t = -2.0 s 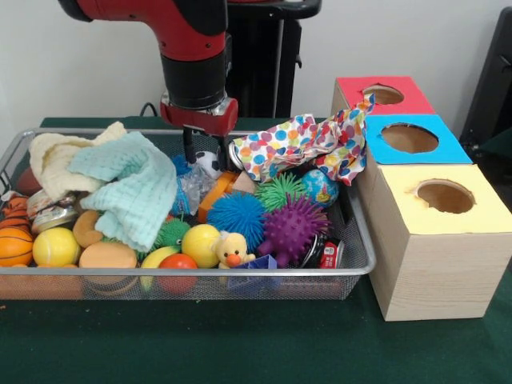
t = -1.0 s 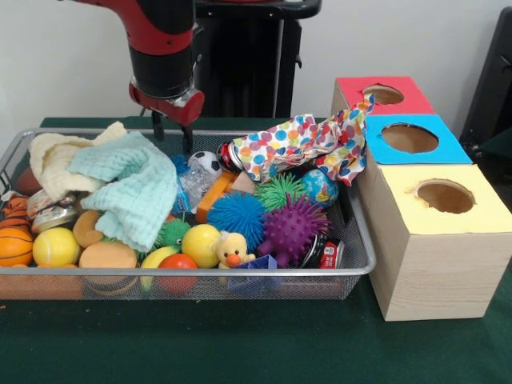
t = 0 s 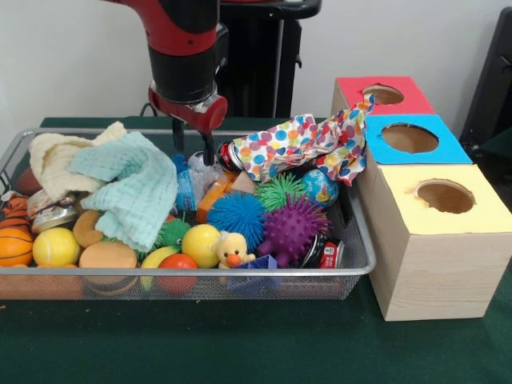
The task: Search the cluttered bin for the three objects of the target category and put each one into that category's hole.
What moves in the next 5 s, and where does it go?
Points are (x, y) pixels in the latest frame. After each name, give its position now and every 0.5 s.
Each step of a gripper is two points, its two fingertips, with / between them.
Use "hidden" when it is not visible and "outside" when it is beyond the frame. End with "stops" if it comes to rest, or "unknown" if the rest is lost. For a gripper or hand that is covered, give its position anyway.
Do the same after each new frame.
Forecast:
crushed clear plastic bottle: (190, 185) (191, 184) (191, 184) (188, 187) (187, 190) (187, 193) (185, 194) (185, 193) (189, 186) (216, 151) (222, 132)
blue spiky puffer ball: (168, 172) (168, 172) (168, 172) (168, 172) (168, 173) (168, 174) (168, 175) (168, 175) (169, 174) (177, 177) (186, 182)
robot gripper: (179, 150)/(210, 165) (193, 132)/(222, 149) (189, 136)/(217, 153) (178, 152)/(204, 169) (179, 163)/(203, 181) (183, 178)/(207, 195) (179, 189)/(202, 208) (181, 192)/(200, 208) (187, 184)/(205, 198) (211, 146)/(232, 158) (216, 126)/(238, 137)

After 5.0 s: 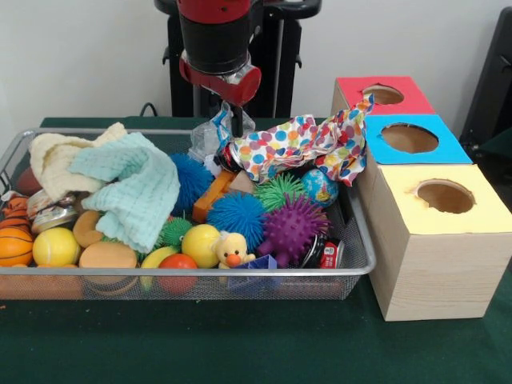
crushed clear plastic bottle: (222, 132) (218, 112) (254, 78) (306, 66) (340, 70) (336, 86) (322, 123) (341, 174) (342, 160) (338, 124) (307, 48)
blue spiky puffer ball: (186, 182) (191, 188) (243, 145) (266, 146) (304, 139) (304, 141) (298, 146) (294, 159) (292, 156) (296, 155) (293, 150)
polka-dot wrapping paper: (308, 146) (308, 146) (308, 146) (308, 149) (308, 151) (308, 152) (309, 154) (304, 162) (305, 162) (310, 158) (310, 156)
small soccer ball: (204, 167) (202, 167) (190, 175) (179, 183) (183, 186) stops
yellow-topped wooden box: (438, 239) (438, 239) (438, 239) (438, 239) (438, 239) (438, 239) (438, 239) (450, 239) stops
robot gripper: (216, 126)/(238, 137) (213, 110)/(235, 119) (246, 77)/(271, 86) (300, 66)/(326, 74) (330, 69)/(358, 76) (328, 84)/(355, 92) (315, 119)/(340, 130) (336, 166)/(358, 180) (344, 155)/(362, 171) (340, 119)/(357, 134) (310, 45)/(327, 58)

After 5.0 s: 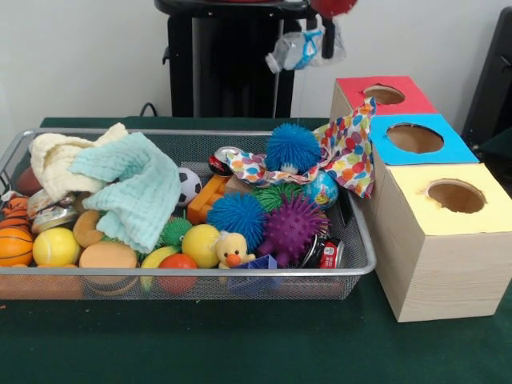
crushed clear plastic bottle: (307, 48) (285, 24) (300, 27) (304, 0) hidden hidden hidden hidden hidden hidden (237, 0)
blue spiky puffer ball: (293, 150) (274, 145) (294, 148) (291, 131) (288, 96) (252, 87) (248, 46) (242, 62) (234, 91) (235, 127) (239, 153)
robot gripper: (310, 45)/(327, 58) (288, 22)/(306, 34) (302, 24)/(322, 36) outside outside outside outside outside outside outside outside

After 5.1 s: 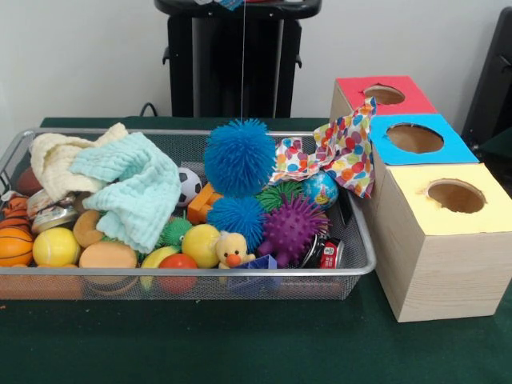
crushed clear plastic bottle: (237, 0) (236, 8) (231, 12) (228, 18) (248, 28) (257, 58) (262, 123) (255, 117) (242, 22) hidden hidden
blue spiky puffer ball: (240, 158) (229, 164) (231, 171) (216, 176) (252, 190) (237, 196) (249, 210) (249, 198) (229, 163) (232, 88) (244, 65)
robot gripper: outside (241, 0)/(266, 9) (235, 3)/(260, 15) (231, 11)/(258, 24) (249, 24)/(277, 36) (255, 57)/(284, 67) (258, 120)/(285, 130) (250, 115)/(276, 125) (241, 22)/(266, 31) outside outside

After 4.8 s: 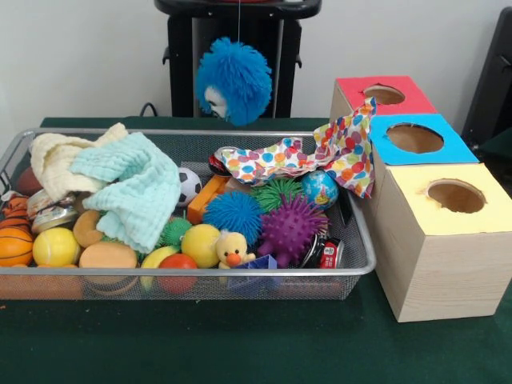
crushed clear plastic bottle: hidden hidden (247, 0) (251, 50) (253, 86) (251, 77) (247, 24) hidden hidden (231, 40) (233, 65)
blue spiky puffer ball: (234, 82) (260, 40) (239, 147) (246, 181) (251, 191) (250, 190) (247, 160) (256, 74) (257, 73) (241, 178) (230, 213)
robot gripper: outside outside outside (250, 59)/(278, 68) (249, 82)/(276, 91) (247, 73)/(274, 82) (244, 22)/(270, 31) outside outside (230, 34)/(259, 42) (231, 59)/(259, 67)

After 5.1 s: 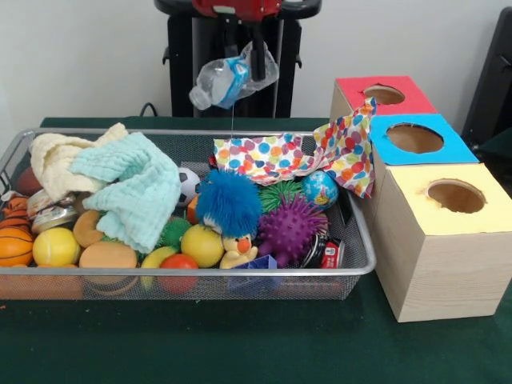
crushed clear plastic bottle: (234, 78) hidden hidden hidden hidden (277, 43) (269, 88) (258, 68) (243, 67) (256, 104) (270, 134)
blue spiky puffer ball: (229, 203) (243, 109) (258, 60) (263, 77) (264, 132) (260, 180) (251, 172) (249, 172) (245, 172) (243, 174) (243, 177)
polka-dot wrapping paper: (302, 154) (304, 143) (300, 136) (299, 134) (299, 134) (299, 134) (299, 134) (299, 134) (299, 136) (301, 150) (301, 150)
robot gripper: (231, 72)/(258, 80) outside outside outside outside (272, 38)/(303, 45) (261, 84)/(291, 91) (251, 66)/(279, 73) (238, 63)/(265, 71) (250, 100)/(276, 108) (262, 130)/(289, 138)

